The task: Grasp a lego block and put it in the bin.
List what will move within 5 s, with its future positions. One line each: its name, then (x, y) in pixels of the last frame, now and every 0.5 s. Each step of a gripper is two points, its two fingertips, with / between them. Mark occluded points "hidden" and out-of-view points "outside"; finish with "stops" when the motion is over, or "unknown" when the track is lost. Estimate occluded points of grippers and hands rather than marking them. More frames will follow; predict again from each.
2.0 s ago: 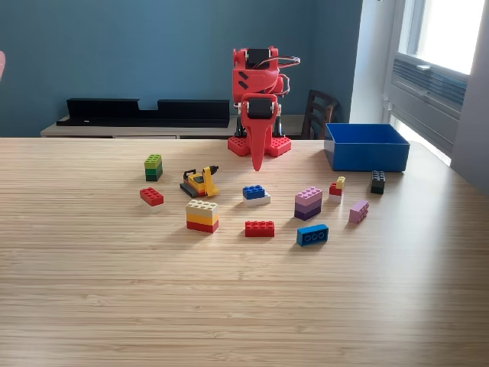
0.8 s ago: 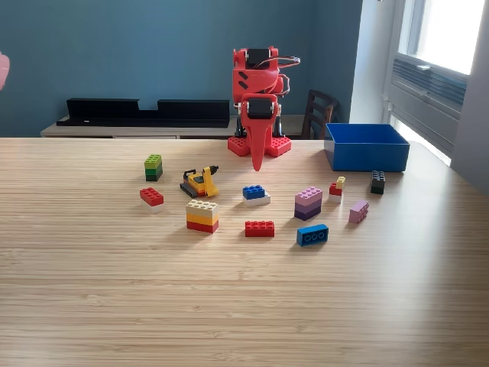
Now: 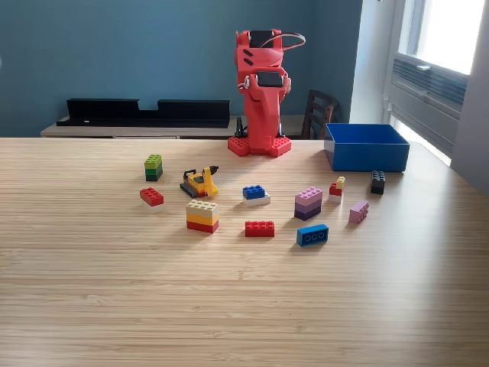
pink and purple lego stack: (308, 203) (308, 203) (308, 203) (308, 203) (308, 203) (295, 196) (306, 159) (364, 94) (368, 96) (364, 102) (348, 141)
gripper: (267, 153)/(270, 146) (287, 150)/(302, 145) (290, 180)/(305, 186) (299, 208)/(315, 219) (315, 213)/(319, 215) (302, 205)/(305, 208) (313, 172)/(317, 174) (364, 107)/(371, 106) (364, 106)/(370, 105) (358, 110)/(364, 110) (358, 111)/(392, 110)

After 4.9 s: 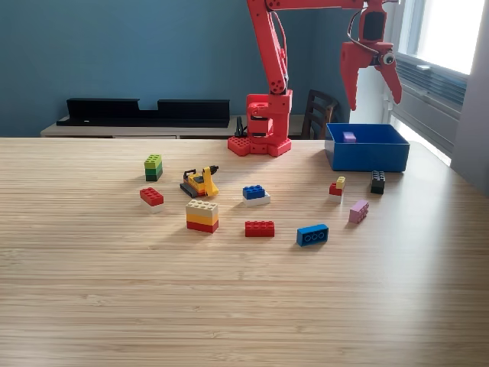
gripper: (358, 111)/(392, 110) (369, 109)/(406, 106) (357, 100)/(392, 91) (361, 99)/(396, 87) (364, 103)/(401, 90) (310, 138)/(333, 128) (289, 149)/(304, 147) (288, 185)/(299, 198) (290, 216)/(299, 234) (307, 227)/(322, 246) (310, 232)/(312, 236)

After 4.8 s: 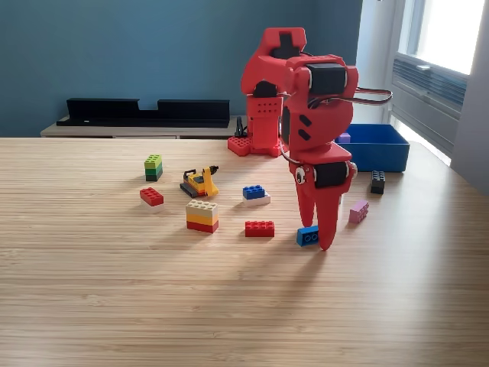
blue lego brick: (313, 235) (303, 229) (310, 207) (339, 164) (368, 120) hidden hidden hidden hidden hidden hidden
gripper: (309, 232)/(320, 247) (306, 232)/(307, 235) (305, 216)/(307, 219) (366, 136)/(370, 136) (364, 123)/(368, 124) (363, 120)/(374, 122) (361, 126)/(394, 135) (342, 134)/(377, 147) (332, 143)/(364, 154) (296, 153)/(319, 165) (237, 164)/(218, 173)

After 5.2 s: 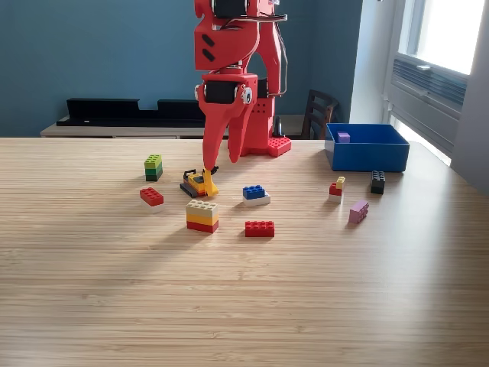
red and white lego stack: (152, 200) (152, 200) (152, 200) (152, 200) (152, 200) (152, 200) (152, 200) (153, 200) (158, 191) (191, 157) (307, 134)
gripper: (234, 165)/(212, 175) (234, 168)/(211, 178) (202, 168)/(167, 175) (179, 171)/(140, 176) (175, 174)/(138, 178) (167, 182)/(134, 186) (165, 200)/(137, 206) (160, 206)/(152, 208) (162, 206)/(155, 209) (185, 156)/(179, 157) (350, 124)/(355, 125)

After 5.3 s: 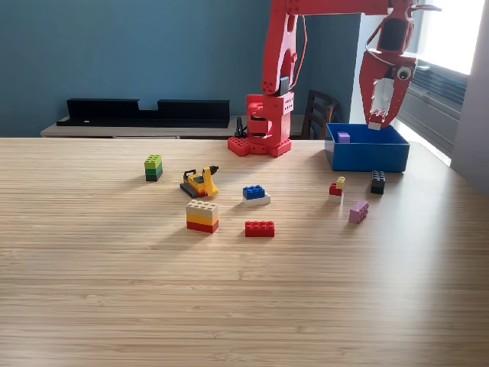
red and white lego stack: (377, 119) (371, 136) hidden hidden hidden hidden hidden hidden hidden hidden hidden
gripper: (373, 125)/(380, 127) (366, 130)/(376, 133) (375, 126)/(394, 130) (332, 139)/(333, 140) (297, 145)/(297, 145) (281, 151)/(282, 151) (266, 156)/(266, 156) (212, 157)/(212, 158) (204, 147)/(198, 149) (205, 159)/(183, 165) (207, 176)/(187, 182)

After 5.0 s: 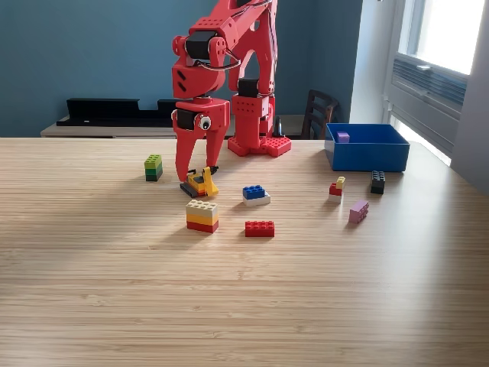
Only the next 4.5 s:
yellow lego excavator: (199, 183) (200, 183) (200, 183) (209, 176) (256, 141) (302, 107) (369, 92) (366, 97) (382, 126) (384, 141)
gripper: (207, 176)/(187, 182) (204, 184)/(183, 188) (196, 188)/(182, 189) (198, 183)/(192, 183) (195, 150)/(189, 151) (285, 118)/(285, 118) (365, 102)/(371, 102) (362, 106)/(369, 107) (383, 122)/(401, 126) (387, 127)/(392, 128)

